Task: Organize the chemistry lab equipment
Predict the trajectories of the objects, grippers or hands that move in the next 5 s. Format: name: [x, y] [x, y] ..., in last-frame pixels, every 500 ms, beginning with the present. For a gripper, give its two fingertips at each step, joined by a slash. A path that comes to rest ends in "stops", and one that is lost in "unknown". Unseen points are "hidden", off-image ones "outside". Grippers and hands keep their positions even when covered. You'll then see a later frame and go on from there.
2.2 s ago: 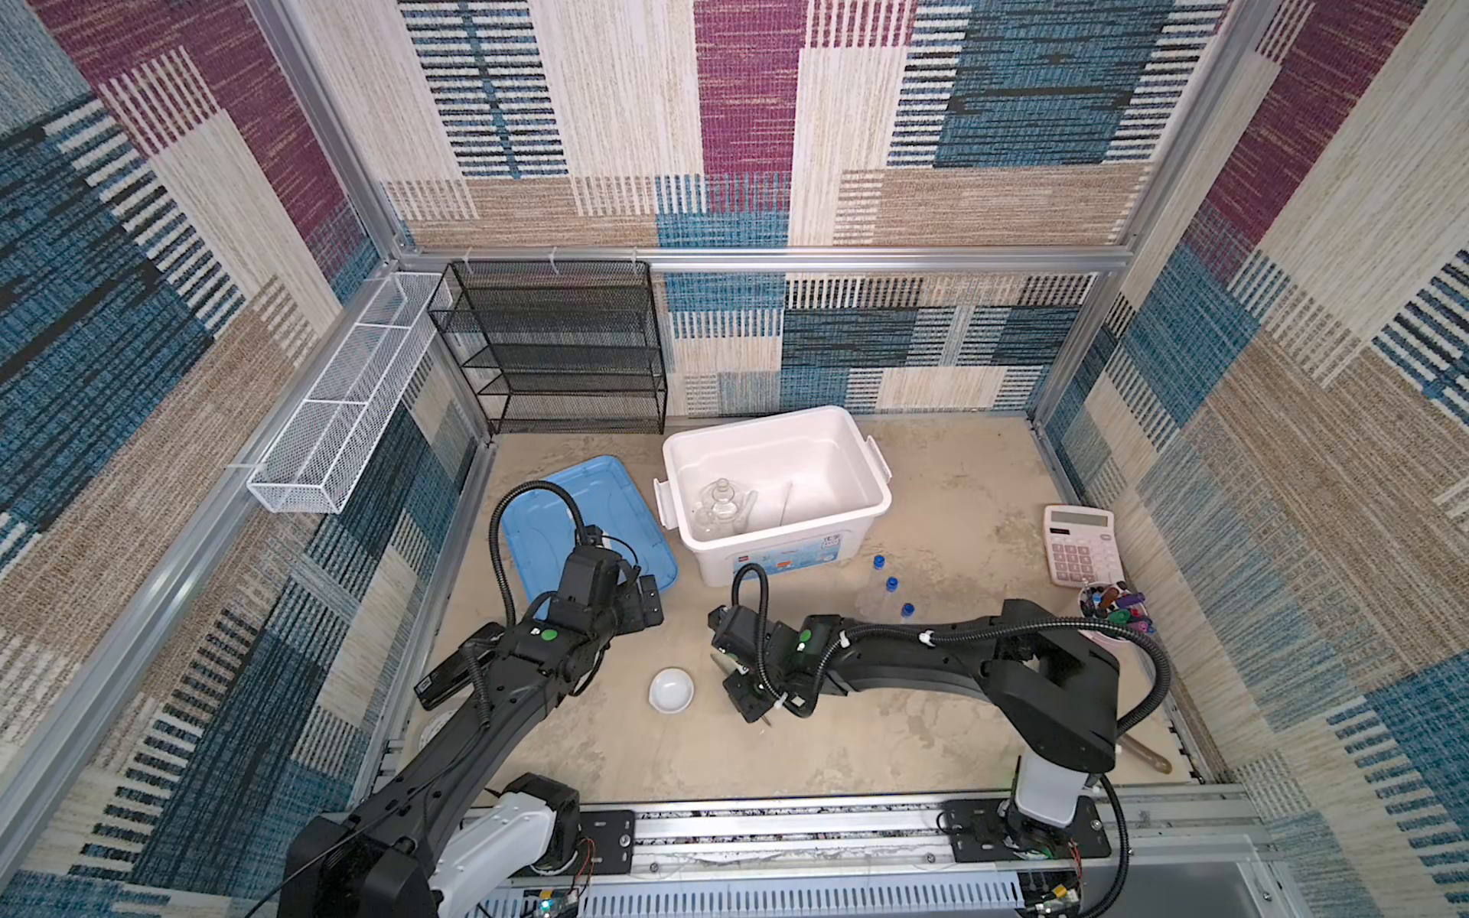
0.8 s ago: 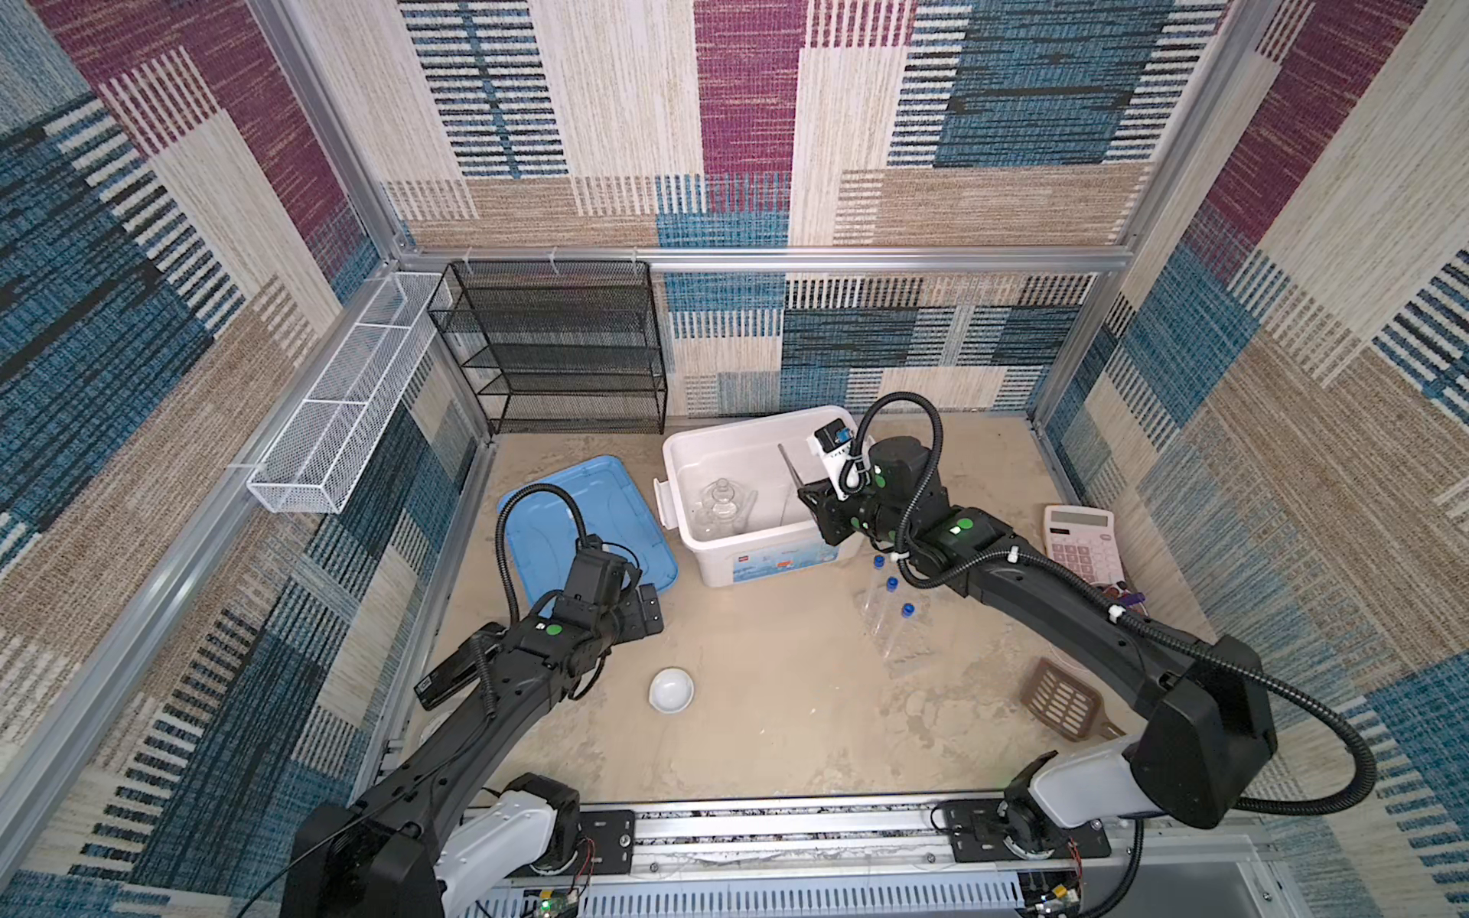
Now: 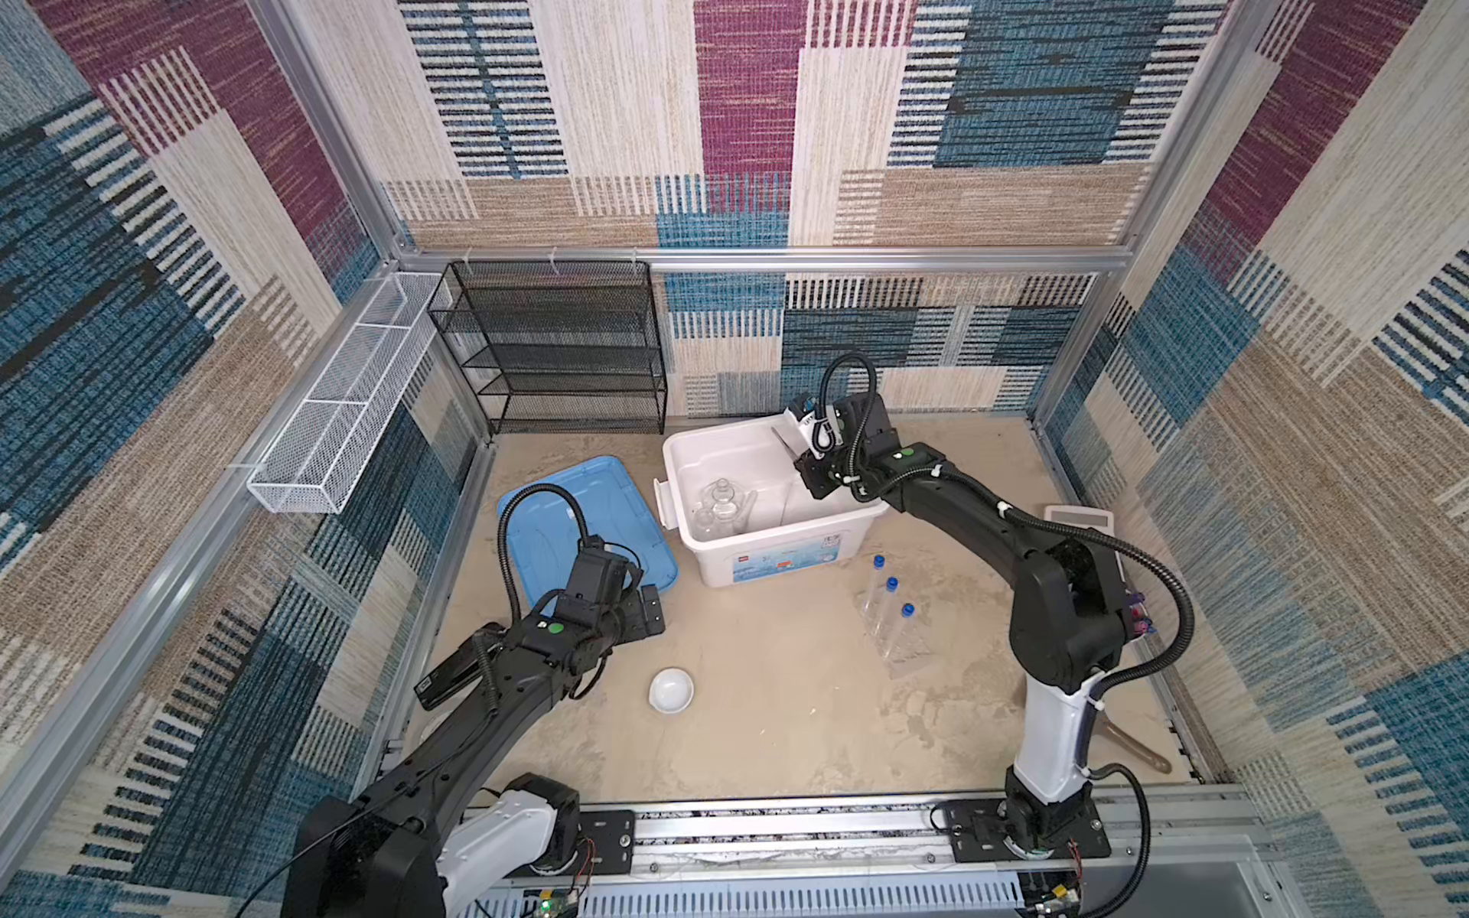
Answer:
metal tweezers: [790, 452] [785, 466] [783, 493] stops
small white dish: [670, 688] [670, 688] [670, 688] [670, 688] [670, 688] [670, 688] [671, 688] [674, 688] [682, 683] [691, 674] [696, 649]
robot's left gripper: [595, 618]/[654, 604] [595, 621]/[654, 607] [592, 622]/[651, 608] [593, 633]/[651, 618] [603, 664]/[654, 646] [624, 688]/[663, 674] [640, 688]/[667, 679] [653, 684]/[664, 681] [661, 686]/[667, 684] [673, 678]/[675, 677] [676, 658]/[678, 657]
robot's right gripper: [796, 464]/[802, 460] [791, 480]/[797, 476] [789, 494]/[795, 489] [787, 498]/[795, 492] [777, 484]/[804, 467] [778, 451]/[812, 436] [787, 459]/[828, 442] [796, 461]/[840, 444] [802, 461]/[848, 445] stops

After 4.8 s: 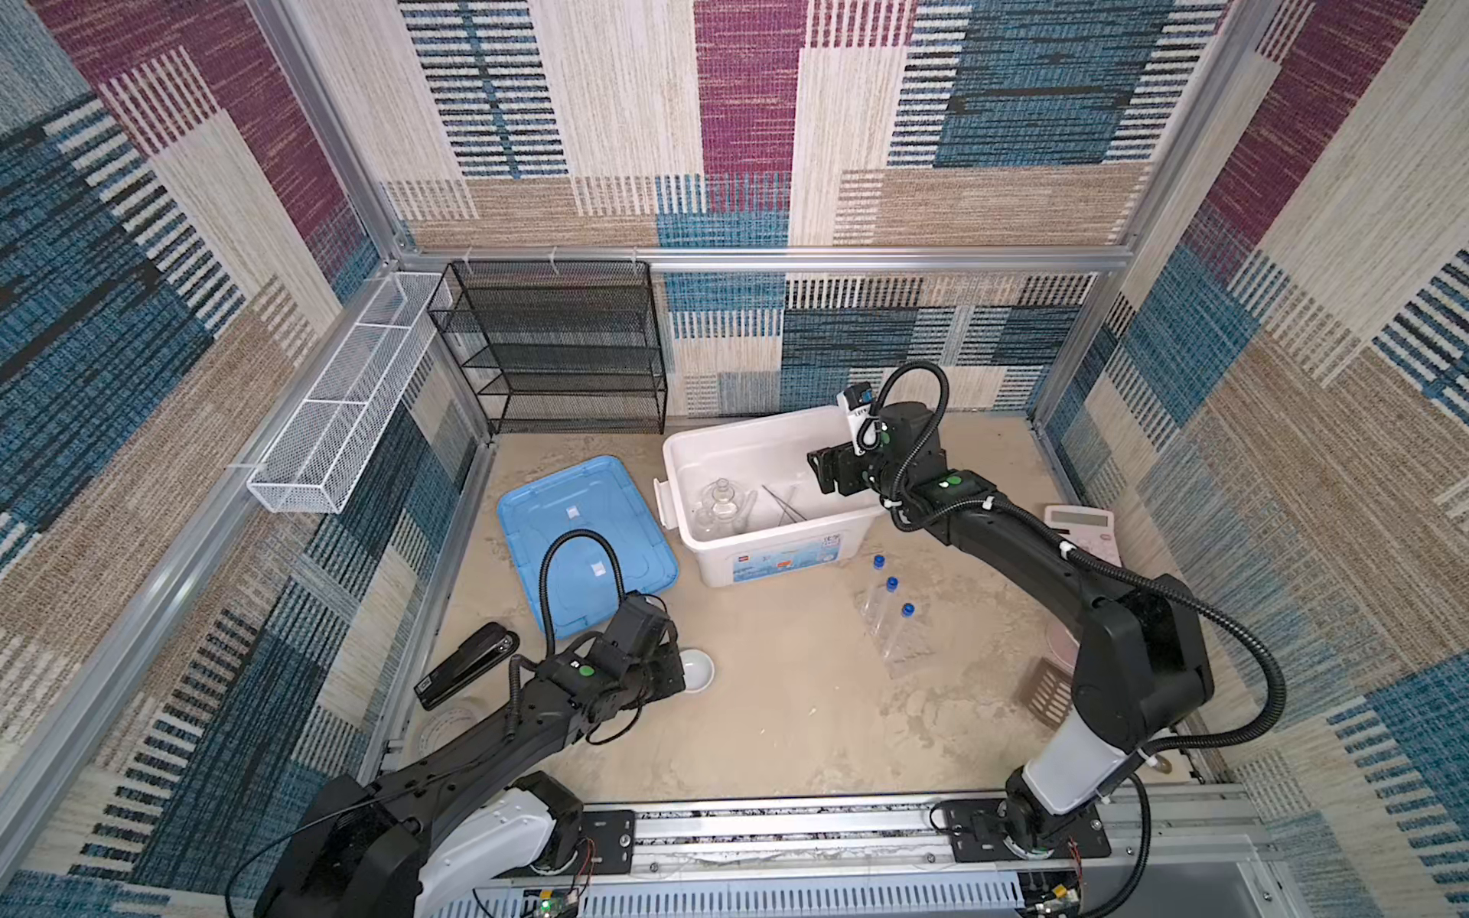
small white dish: [693, 668] [699, 628] [736, 567] [786, 498] [804, 489] hidden hidden hidden hidden hidden hidden
robot's left gripper: [673, 672]/[675, 672] [680, 632]/[682, 631] [694, 566]/[697, 565] [766, 479]/[768, 479] [797, 489]/[799, 489] [790, 515]/[792, 515] [785, 525]/[787, 525] [783, 533]/[785, 533] [782, 539]/[784, 539] [778, 538]/[788, 539] [771, 525]/[803, 529]
robot's right gripper: [809, 457]/[855, 442] [812, 451]/[860, 437] [834, 442]/[882, 431] [870, 442]/[920, 436] [899, 450]/[952, 449] [902, 455]/[955, 454] [899, 457]/[950, 458] [892, 462]/[941, 462] stops

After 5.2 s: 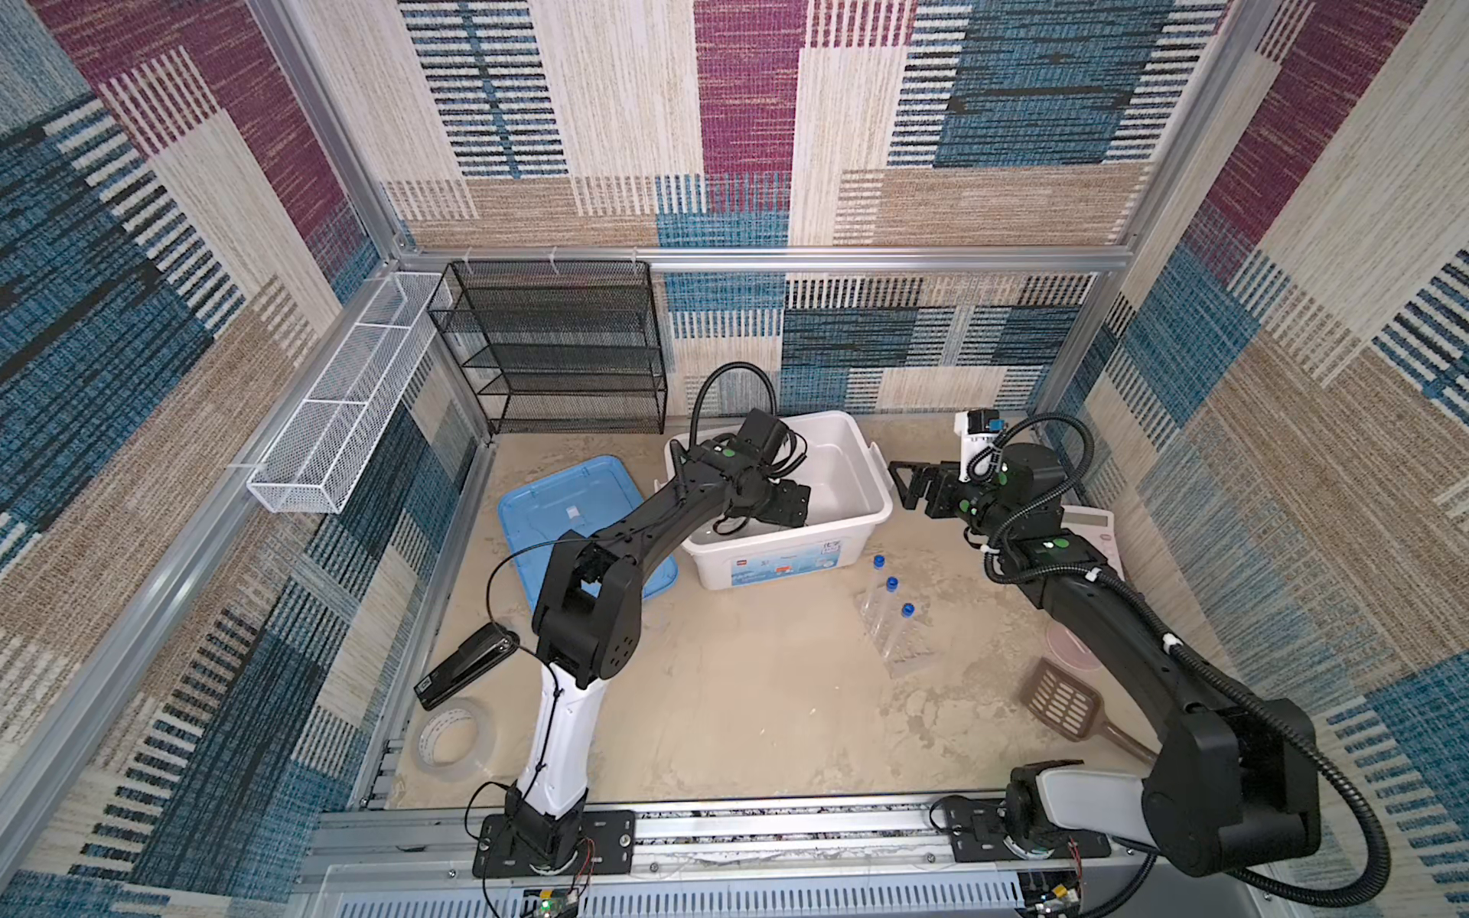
blue plastic lid: [588, 544] [588, 544] [588, 544] [588, 544] [588, 544] [588, 544] [589, 543] [592, 538] [586, 531] [576, 521] [565, 510]
robot's left gripper: [760, 509]/[807, 516] [736, 484]/[793, 495] [595, 499]/[659, 491] [504, 576]/[550, 552] [507, 583]/[532, 568] [513, 594]/[527, 587] [528, 589]/[532, 586] [533, 582]/[534, 582] [521, 560]/[522, 560] [511, 550]/[512, 550] [498, 546]/[499, 545]

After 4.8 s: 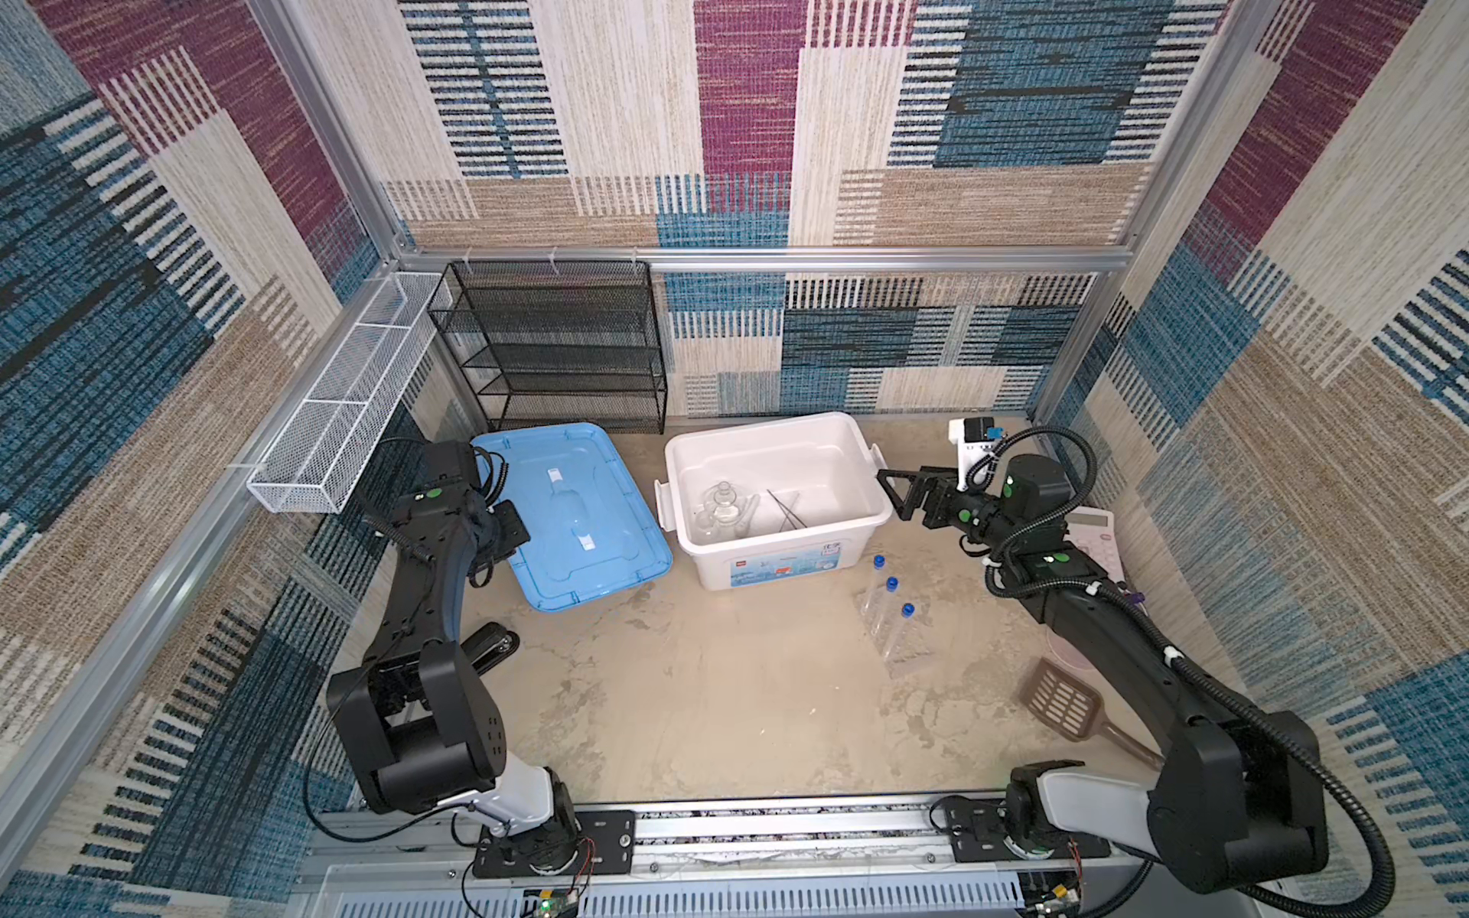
blue plastic lid: [572, 514] [554, 503] [542, 491] [546, 478] [546, 454] [600, 439] [673, 429] [715, 423] [738, 420] [749, 416] [763, 397]
robot's left gripper: [504, 547]/[505, 547] [489, 540]/[490, 539] [472, 532]/[473, 531] [483, 526]/[484, 526] [471, 507]/[473, 506] [506, 492]/[507, 491] [595, 471]/[597, 470] [643, 458]/[644, 458] [663, 457]/[664, 457] [674, 455]/[675, 454] [666, 454]/[684, 448]
robot's right gripper: [880, 473]/[919, 471] [879, 473]/[917, 470] [876, 470]/[912, 468] [868, 467]/[899, 465] [840, 464]/[869, 459] [820, 466]/[844, 459] [807, 465]/[826, 458] [804, 469]/[819, 463] [805, 468]/[815, 465] [807, 465]/[812, 464] [816, 454]/[819, 453]

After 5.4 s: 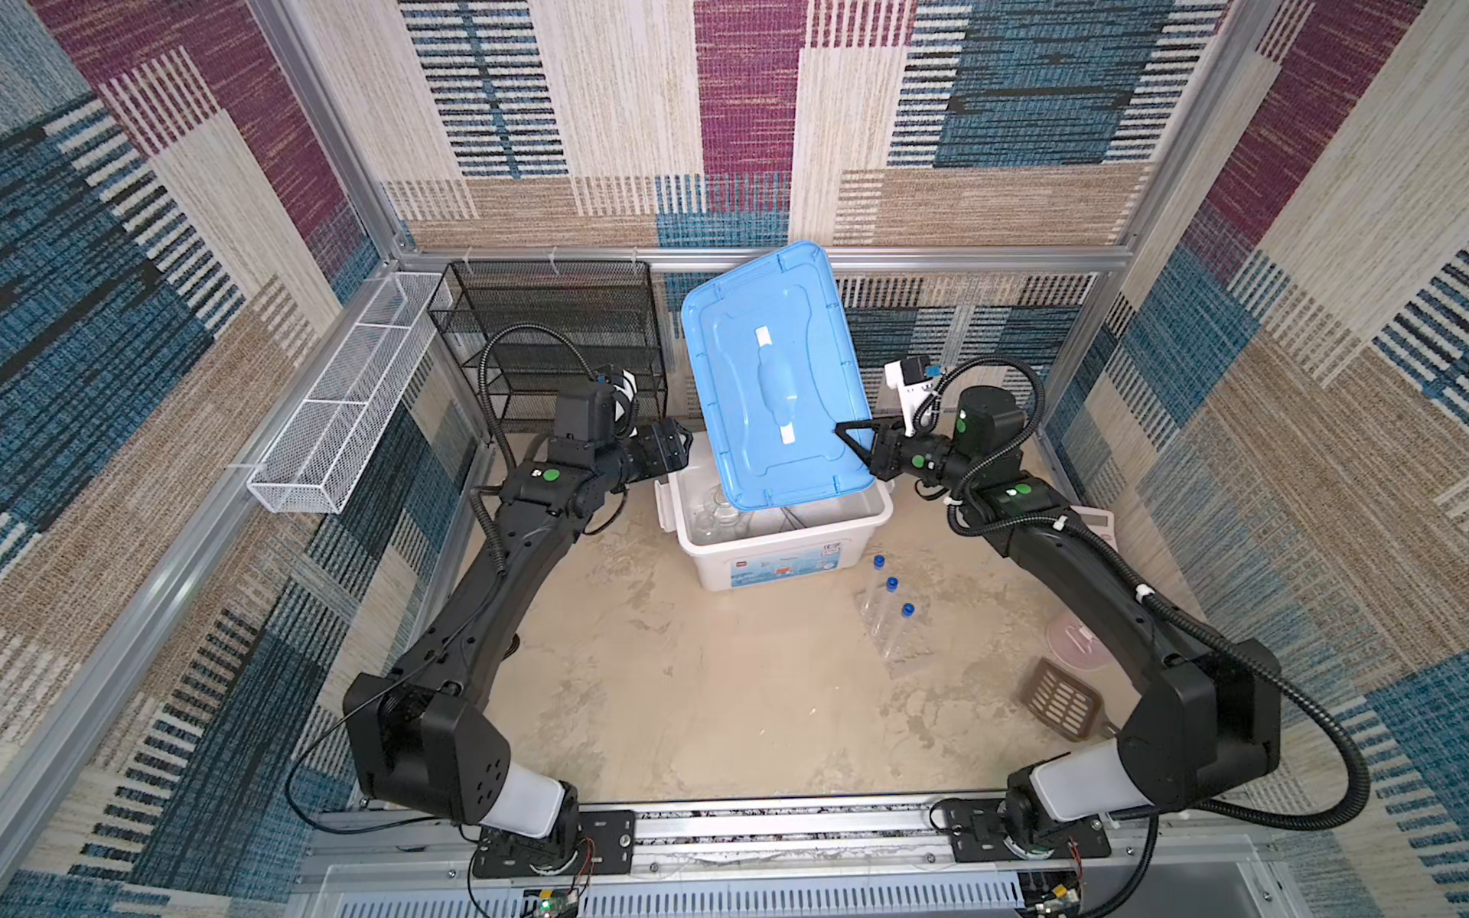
blue plastic lid: [776, 379] [806, 358] [792, 370] [778, 399] [776, 429] [774, 444] [774, 452] stops
robot's left gripper: [647, 449]/[691, 437] [649, 442]/[700, 430] [646, 426]/[686, 407] [633, 414]/[664, 389] [649, 410]/[671, 384] [672, 433]/[689, 412] [682, 451]/[691, 438] [687, 463]/[693, 452] stops
robot's right gripper: [836, 428]/[842, 426] [856, 410]/[865, 405] [842, 423]/[851, 416] [841, 451]/[848, 444] [833, 472]/[838, 464] [827, 478]/[831, 470] [822, 490]/[829, 473] [821, 502]/[834, 471] [820, 517]/[840, 477] stops

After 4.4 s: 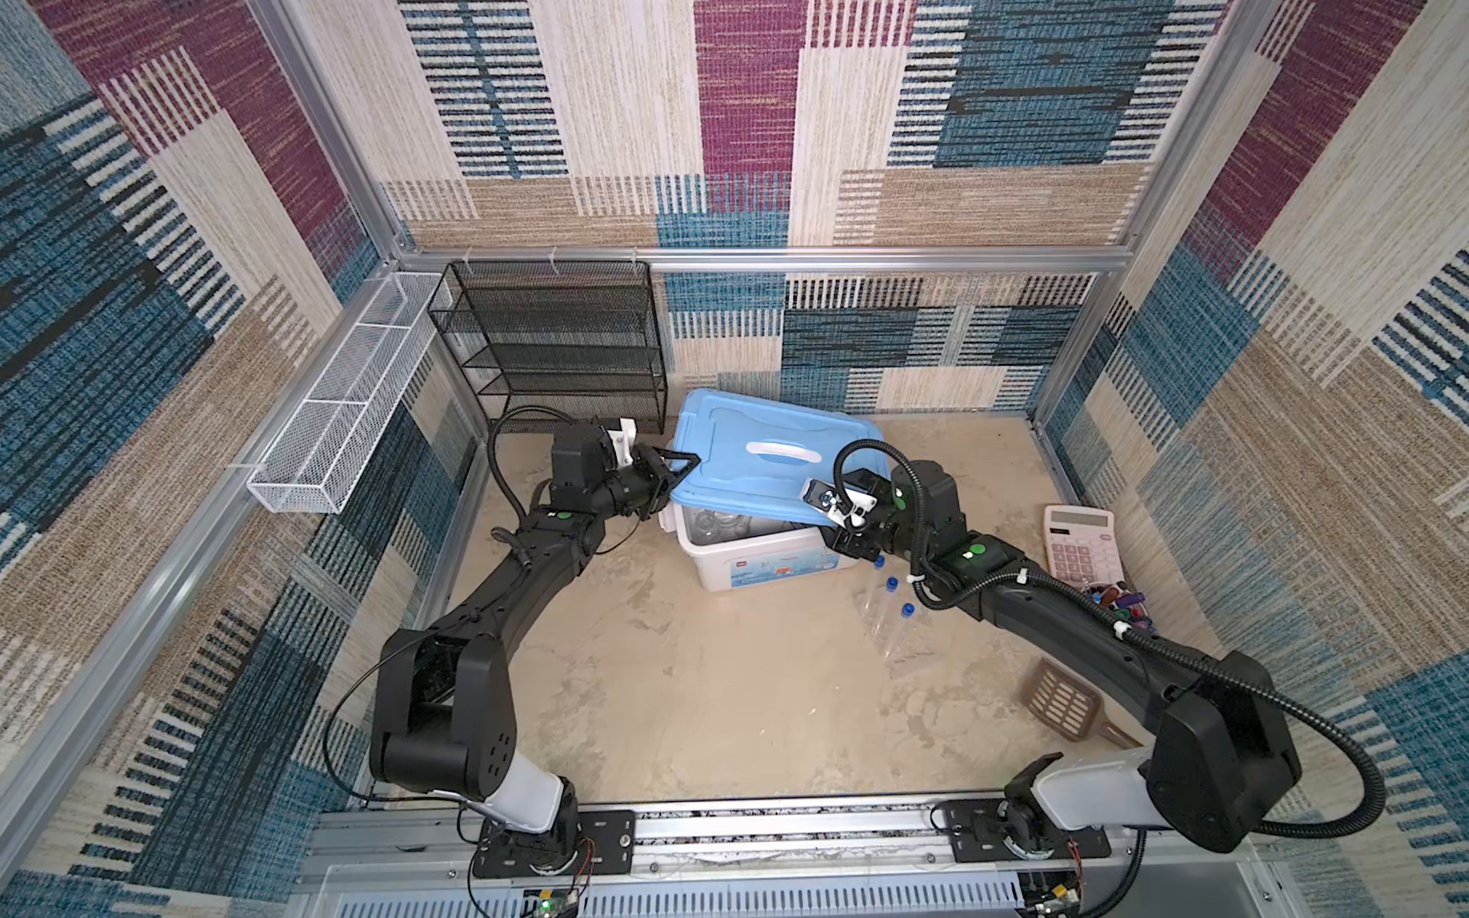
robot's left gripper: [694, 469]/[699, 459] [696, 468]/[700, 459] [697, 470]/[700, 461] [697, 478]/[700, 470] [693, 484]/[697, 475] [688, 502]/[694, 491] [682, 514]/[691, 500] [664, 531]/[677, 510] [649, 533]/[676, 502] [655, 528]/[681, 501] [661, 529]/[685, 505]
robot's right gripper: [816, 521]/[836, 478] [822, 525]/[846, 479] [828, 526]/[854, 481] [835, 522]/[863, 479] [835, 523]/[862, 481] [836, 523]/[863, 480] [836, 521]/[864, 479] [838, 520]/[866, 477] [842, 503]/[878, 460] [847, 468]/[887, 442] [837, 468]/[870, 453]

